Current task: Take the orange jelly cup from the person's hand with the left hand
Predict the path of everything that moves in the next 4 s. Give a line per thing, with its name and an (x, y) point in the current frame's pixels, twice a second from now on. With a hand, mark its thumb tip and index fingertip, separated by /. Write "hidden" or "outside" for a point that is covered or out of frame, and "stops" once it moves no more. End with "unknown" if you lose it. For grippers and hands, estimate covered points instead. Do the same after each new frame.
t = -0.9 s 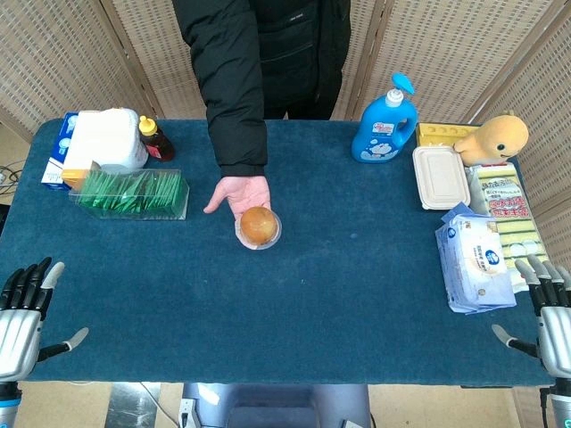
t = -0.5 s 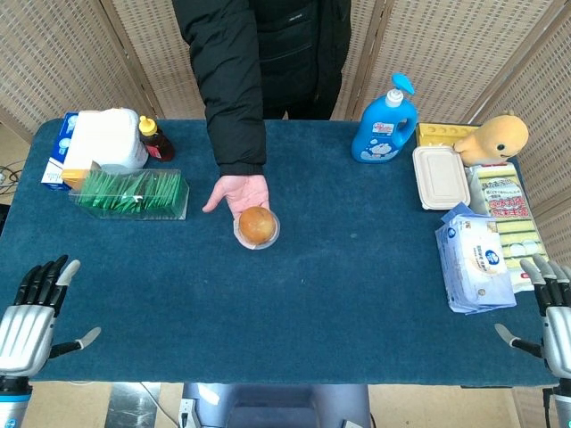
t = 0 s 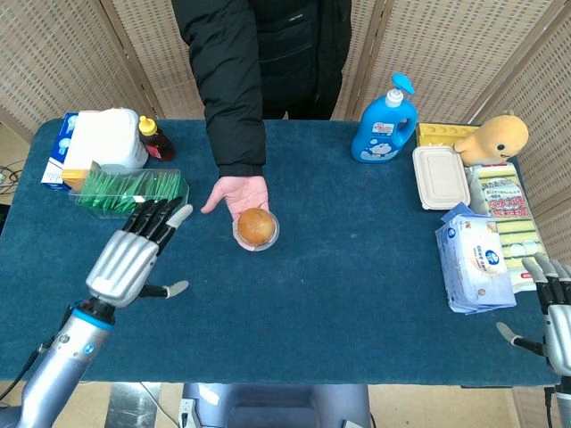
orange jelly cup: (255, 228) (257, 228) (257, 227) (256, 225) (258, 223) (265, 221) (216, 233) (201, 243) (211, 248)
left robot hand: (187, 284)/(191, 207) (255, 250)/(271, 182) (256, 244)/(269, 177) (256, 240)/(261, 188) (260, 236)/(260, 194) (264, 238)/(265, 193) (215, 251)/(212, 205) (201, 258)/(198, 218) (211, 261)/(209, 221)
right robot hand: (498, 324)/(524, 259) (502, 322)/(531, 257) (504, 321)/(532, 257) (505, 320)/(534, 256) (507, 319)/(537, 256) (507, 319)/(538, 256) (504, 321)/(534, 257) stops
person's hand: (203, 210)/(243, 240) (203, 211)/(244, 240) (203, 211)/(244, 239) (203, 210)/(244, 238) (203, 210)/(245, 238) (206, 210)/(251, 240) (205, 200)/(256, 241) (214, 212)/(257, 238) (209, 210)/(252, 236)

